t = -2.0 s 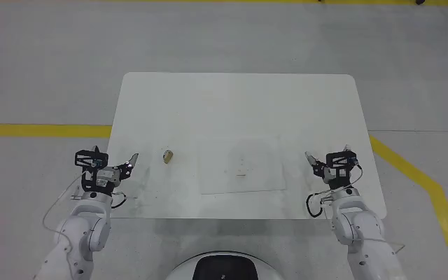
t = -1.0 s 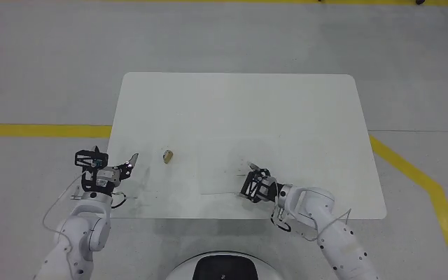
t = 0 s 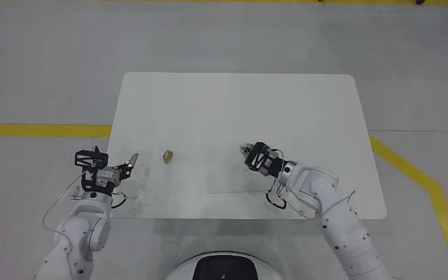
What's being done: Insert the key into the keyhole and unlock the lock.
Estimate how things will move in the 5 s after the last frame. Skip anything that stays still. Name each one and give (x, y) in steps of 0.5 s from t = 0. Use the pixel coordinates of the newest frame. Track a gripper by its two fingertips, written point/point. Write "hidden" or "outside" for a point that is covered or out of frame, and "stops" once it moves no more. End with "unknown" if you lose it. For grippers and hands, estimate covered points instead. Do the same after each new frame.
small silver key: (244, 150) (252, 141) (260, 131) (257, 127) (255, 129) (251, 134) (251, 134) (251, 134) (249, 134) (246, 134) (245, 134)
robot's left gripper: (92, 149)/(139, 155) (92, 149)/(139, 155) (111, 148)/(154, 160) (181, 163)/(181, 195) (214, 149)/(215, 161) (239, 144)/(243, 148) (247, 140)/(251, 141) (252, 138)/(252, 138) (245, 134)/(246, 134) stops
robot's right gripper: (240, 148)/(240, 148) (260, 121)/(260, 121) (261, 120)/(261, 120) (253, 116)/(253, 116) (255, 118)/(255, 118) (251, 123)/(251, 123) (251, 123)/(251, 123) (251, 123)/(251, 123) (251, 123)/(251, 123) (249, 126)/(249, 126) (248, 127)/(249, 127)

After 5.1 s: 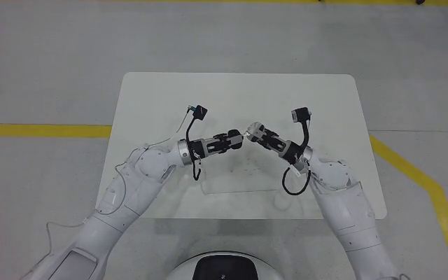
small silver key: (245, 134) (244, 136) (242, 135) (245, 129) (246, 128) (246, 128) (246, 128) (246, 128) (245, 124) (244, 120) (245, 116)
brass padlock: hidden hidden hidden (168, 156) (168, 156) (168, 156) (168, 156) (167, 155) (181, 162) (197, 172) (203, 163)
robot's left gripper: (243, 136)/(243, 136) (242, 136)/(242, 136) (234, 132)/(241, 136) (173, 134)/(198, 156) (146, 151)/(175, 182) (152, 144)/(174, 165) (164, 146)/(174, 156) (165, 151)/(165, 151) (179, 135)/(179, 135) (189, 139)/(189, 139) (198, 136)/(198, 136)
robot's right gripper: (248, 128)/(248, 128) (244, 132)/(244, 132) (243, 135)/(243, 136) (247, 129)/(247, 129) (247, 129)/(247, 129) (247, 129)/(247, 129) (247, 129)/(247, 129) (247, 129)/(247, 129) (247, 129)/(247, 129) (247, 128)/(247, 128) (249, 114)/(249, 114)

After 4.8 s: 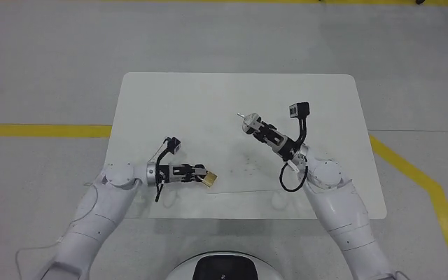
small silver key: (243, 117) (248, 114) (227, 127) (198, 147) (201, 133) (224, 110) (225, 106) (206, 125) (230, 120) (240, 120) (244, 119)
brass padlock: (207, 178) (198, 141) (197, 122) (200, 122) (202, 122) (204, 126) (210, 134) (206, 150) (184, 134) (194, 127) (201, 114)
robot's left gripper: (207, 170)/(207, 170) (191, 121)/(190, 120) (193, 115)/(192, 115) (197, 115)/(197, 115) (200, 124)/(199, 123) (201, 131)/(201, 131) (207, 137)/(207, 136) (209, 140)/(209, 140) (190, 125)/(190, 124) (209, 116)/(208, 115) (205, 109)/(204, 109)
robot's right gripper: (245, 118)/(245, 118) (253, 114)/(253, 114) (231, 123)/(231, 123) (197, 155)/(197, 155) (199, 134)/(199, 134) (220, 117)/(220, 117) (228, 108)/(227, 108) (210, 126)/(210, 126) (234, 123)/(234, 123) (249, 123)/(249, 123) (249, 123)/(249, 123)

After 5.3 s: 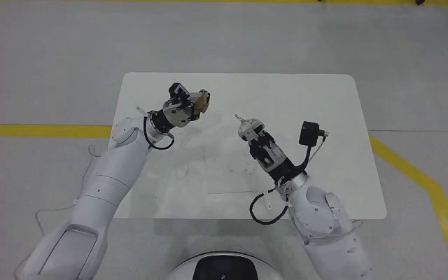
small silver key: (240, 119) (225, 120) (225, 120) (225, 120) (225, 117) (225, 115) (226, 114) (245, 111) (271, 106) (278, 110) (283, 113)
brass padlock: (202, 102) (222, 96) (221, 94) (221, 97) (221, 97) (219, 96) (218, 94) (217, 93) (224, 89) (253, 79) (264, 78)
robot's left gripper: (210, 93)/(210, 93) (229, 87)/(229, 86) (228, 84)/(228, 84) (226, 86)/(226, 85) (226, 86)/(226, 86) (226, 82)/(226, 82) (222, 81)/(222, 81) (222, 81)/(222, 81) (227, 82)/(227, 82) (270, 61)/(270, 61) (270, 65)/(270, 65)
robot's right gripper: (242, 122)/(242, 122) (225, 123)/(226, 123) (224, 123)/(225, 123) (225, 123)/(226, 123) (224, 119)/(225, 119) (228, 116)/(228, 116) (225, 117)/(225, 117) (240, 110)/(240, 110) (271, 110)/(271, 109) (281, 115)/(281, 115) (282, 116)/(282, 116)

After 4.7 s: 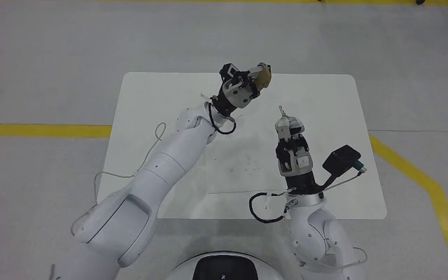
brass padlock: (263, 77) (265, 79) (270, 85) (275, 91) (276, 92) (276, 92) (277, 92) stops
robot's left gripper: (270, 65)/(270, 65) (271, 67)/(271, 67) (279, 76)/(278, 75) (281, 79)/(281, 79) (281, 81)/(281, 81) (282, 80)/(281, 80) (283, 81)/(283, 81) (284, 82)/(284, 82) stops
robot's right gripper: (282, 116)/(282, 116) (282, 116)/(282, 116) (273, 119)/(274, 119) (278, 114)/(279, 114) (278, 111)/(279, 111) (280, 109)/(280, 109) stops

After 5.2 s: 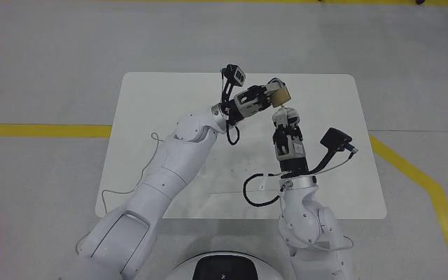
brass padlock: (279, 94) (280, 96) (281, 97) (282, 97) (281, 96) (280, 95) (279, 94) (278, 94) (279, 96) (280, 100) (281, 104)
robot's left gripper: (285, 83)/(285, 83) (286, 86)/(286, 86) (287, 88)/(287, 87) (288, 88)/(288, 88) (288, 88)/(288, 88) (283, 82)/(282, 81) (283, 82)/(283, 82) (285, 85)/(284, 85) (280, 82)/(280, 82) (289, 98)/(289, 97) (291, 99)/(290, 98)
robot's right gripper: (280, 107)/(281, 107) (279, 107)/(279, 107) (279, 106)/(282, 107) (278, 105)/(286, 108) (278, 105)/(288, 110) (282, 111)/(289, 114) (283, 114)/(286, 115) (283, 110)/(283, 110) (286, 109)/(286, 109) (282, 107)/(282, 107) (285, 105)/(285, 105)

